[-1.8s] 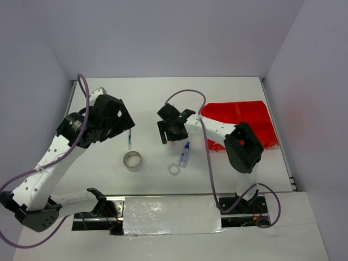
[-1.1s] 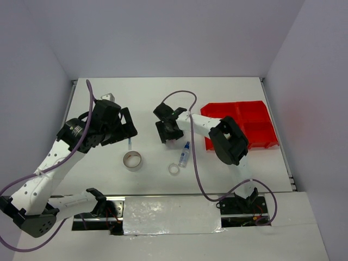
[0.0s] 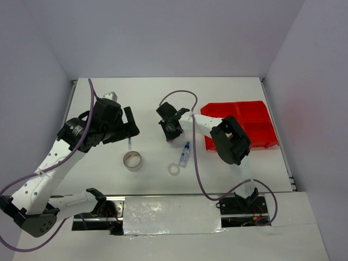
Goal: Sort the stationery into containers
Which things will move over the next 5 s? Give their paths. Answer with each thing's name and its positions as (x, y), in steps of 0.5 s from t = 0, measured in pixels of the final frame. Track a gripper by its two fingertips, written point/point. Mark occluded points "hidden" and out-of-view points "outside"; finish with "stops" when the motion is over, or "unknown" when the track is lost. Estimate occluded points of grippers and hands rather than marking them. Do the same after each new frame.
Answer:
purple highlighter body: (172, 136) (200, 113) (216, 126) (220, 142) (218, 144) (217, 145) (214, 147) (206, 147) (186, 139) (174, 130) (169, 128)
purple highlighter cap: hidden (169, 126) (169, 126) (169, 126) (169, 126) (169, 126) (168, 126) (171, 115) (175, 85) (165, 94) (161, 99)
robot's left gripper: (118, 136)/(138, 130) (128, 131)/(148, 124) (157, 125)/(171, 115) (163, 128)/(174, 117) (163, 132)/(173, 122) (163, 130)/(171, 123) (165, 127)/(168, 125) (169, 126)/(173, 124) (176, 84)/(177, 84) (165, 95)/(163, 99) (165, 101)/(164, 104)
robot's right gripper: (169, 140)/(171, 139) (174, 113)/(178, 112) (220, 133)/(225, 134) (216, 145)/(221, 145) (215, 146)/(219, 146) (214, 147)/(218, 146) (213, 148)/(218, 148) (204, 154)/(208, 153) (185, 143)/(186, 141) (174, 126)/(174, 124) (160, 135)/(160, 132)

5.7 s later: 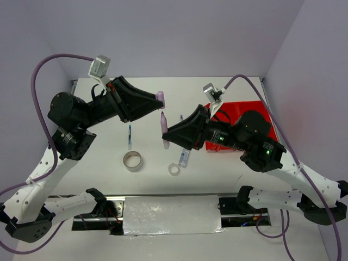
purple highlighter body: (165, 130) (163, 128) (161, 125) (160, 123) (157, 120) (158, 119) (157, 119) (157, 118) (157, 117) (157, 121) (161, 124)
purple highlighter cap: (160, 99) (159, 101) (158, 103) (156, 105) (153, 103) (154, 102) (153, 101) (153, 101) (153, 100) (153, 105) (157, 109)
robot's left gripper: (163, 99)/(162, 102) (162, 99)/(162, 102) (160, 103)/(160, 106) (159, 105)/(158, 109) (161, 106)/(160, 112) (163, 106)/(162, 112) (163, 108)/(163, 114) (164, 109)/(163, 114) (164, 106)/(164, 111) (157, 92)/(162, 104) (160, 96)/(163, 107)
robot's right gripper: (162, 134)/(163, 130) (162, 133)/(163, 130) (160, 130)/(162, 127) (157, 125)/(159, 121) (154, 124)/(155, 120) (155, 123)/(156, 118) (154, 123)/(155, 118) (152, 129)/(155, 116) (148, 122)/(149, 117) (148, 129)/(149, 124) (154, 132)/(154, 127)

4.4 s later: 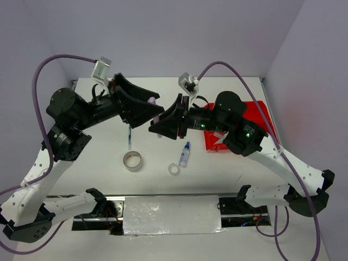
purple highlighter body: (156, 120) (161, 124) (161, 122) (154, 110) (164, 100) (174, 122) (208, 126) (225, 129) (220, 134) (220, 136) (219, 138)
purple highlighter cap: (153, 104) (157, 109) (158, 107) (145, 93) (151, 89) (171, 106) (205, 122) (221, 131) (213, 134) stops
robot's left gripper: (159, 95)/(163, 107) (160, 94)/(162, 106) (161, 101)/(161, 105) (152, 90)/(153, 94) (155, 86)/(157, 89) (171, 85)/(189, 87) (122, 110)/(142, 103) (130, 133)/(150, 129) (125, 134)/(146, 130) (117, 130)/(137, 123) (115, 130)/(136, 125)
robot's right gripper: (148, 127)/(149, 122) (153, 132)/(154, 127) (153, 129)/(154, 123) (145, 115)/(145, 111) (157, 107)/(156, 102) (168, 126)/(170, 123) (222, 120)/(226, 124) (229, 126)/(231, 131) (225, 124)/(233, 139) (186, 107)/(201, 110) (178, 125)/(189, 123)

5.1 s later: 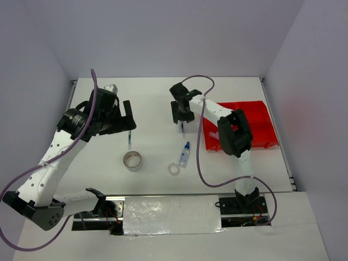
dark blue pen with clear cap: (182, 126) (182, 127) (173, 122) (189, 119) (205, 118) (217, 117) (217, 117) (217, 117) (217, 117) hidden hidden
teal pen with clear cap: (129, 137) (129, 137) (129, 137) (129, 137) (129, 137) (129, 137) (129, 137) (129, 137) (129, 136) (168, 117) (189, 117)
robot's left gripper: (115, 129)/(135, 125) (115, 127)/(136, 124) (116, 124)/(136, 121) (116, 126)/(136, 123) (109, 125)/(130, 121) (113, 125)/(130, 120) (121, 134)/(134, 131) (124, 140)/(131, 139) (127, 138)/(129, 138) (159, 109)/(160, 109) (193, 123)/(194, 124)
robot's right gripper: (178, 123)/(188, 122) (179, 125)/(183, 125) (174, 117)/(174, 117) (224, 103)/(224, 104) (225, 108)/(228, 114) (217, 98)/(224, 109) (206, 92)/(216, 98) (207, 108)/(218, 111) (207, 111)/(217, 114) (201, 113)/(212, 120) (188, 109)/(195, 112)

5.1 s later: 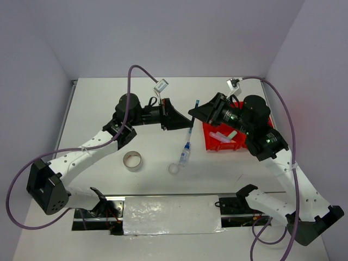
teal pen with clear cap: (193, 120) (202, 117) (228, 110) (228, 113) (226, 116) (225, 119) hidden (225, 119) stops
clear bottle with blue cap: (184, 155) (184, 155) (184, 155) (184, 155) (184, 155) (184, 155) (184, 155) (184, 155) (193, 148) (227, 124) (255, 106)
robot's left gripper: (192, 124)/(193, 124) (185, 115)/(196, 113) (139, 129)/(157, 124) (126, 147)/(143, 146) (127, 151)/(145, 151) (126, 146)/(146, 145) (126, 145)/(146, 142) (128, 148)/(148, 147) (125, 150)/(145, 149) (125, 149)/(145, 149) (125, 147)/(144, 146)
robot's right gripper: (189, 110)/(192, 111) (202, 106)/(203, 107) (241, 104)/(241, 105) (237, 106)/(237, 108) (230, 101)/(235, 112) (204, 90)/(218, 99) (182, 141)/(199, 145) (180, 156)/(192, 158) (180, 155)/(187, 156) (212, 85)/(217, 91) (256, 106)/(259, 112)

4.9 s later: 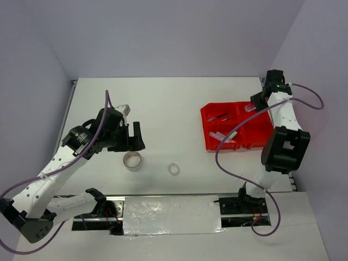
clear bottle with blue cap: (256, 105) (254, 110) (251, 112) (251, 112) (251, 112) (251, 112) (251, 112) hidden (251, 112) stops
large tape roll: (133, 161) (133, 161) (133, 161) (133, 161) (133, 161) (133, 161) (156, 150) (236, 115) (263, 120) (258, 128) (254, 134)
robot's left gripper: (125, 147)/(144, 146) (124, 148)/(143, 147) (126, 147)/(145, 146) (104, 138)/(124, 130) (89, 144)/(108, 132) (89, 152)/(109, 141) (92, 151)/(112, 142) (98, 149)/(118, 141) (101, 148)/(121, 142) (103, 149)/(122, 143) (105, 147)/(124, 142)
robot's right gripper: (253, 103)/(256, 109) (253, 109)/(255, 115) (251, 94)/(258, 108) (174, 114)/(186, 116) (137, 154)/(146, 150) (138, 159)/(146, 156) (145, 156)/(146, 156) (248, 127)/(249, 128) (268, 129)/(269, 130) (263, 134)/(267, 138) (250, 118)/(259, 126)

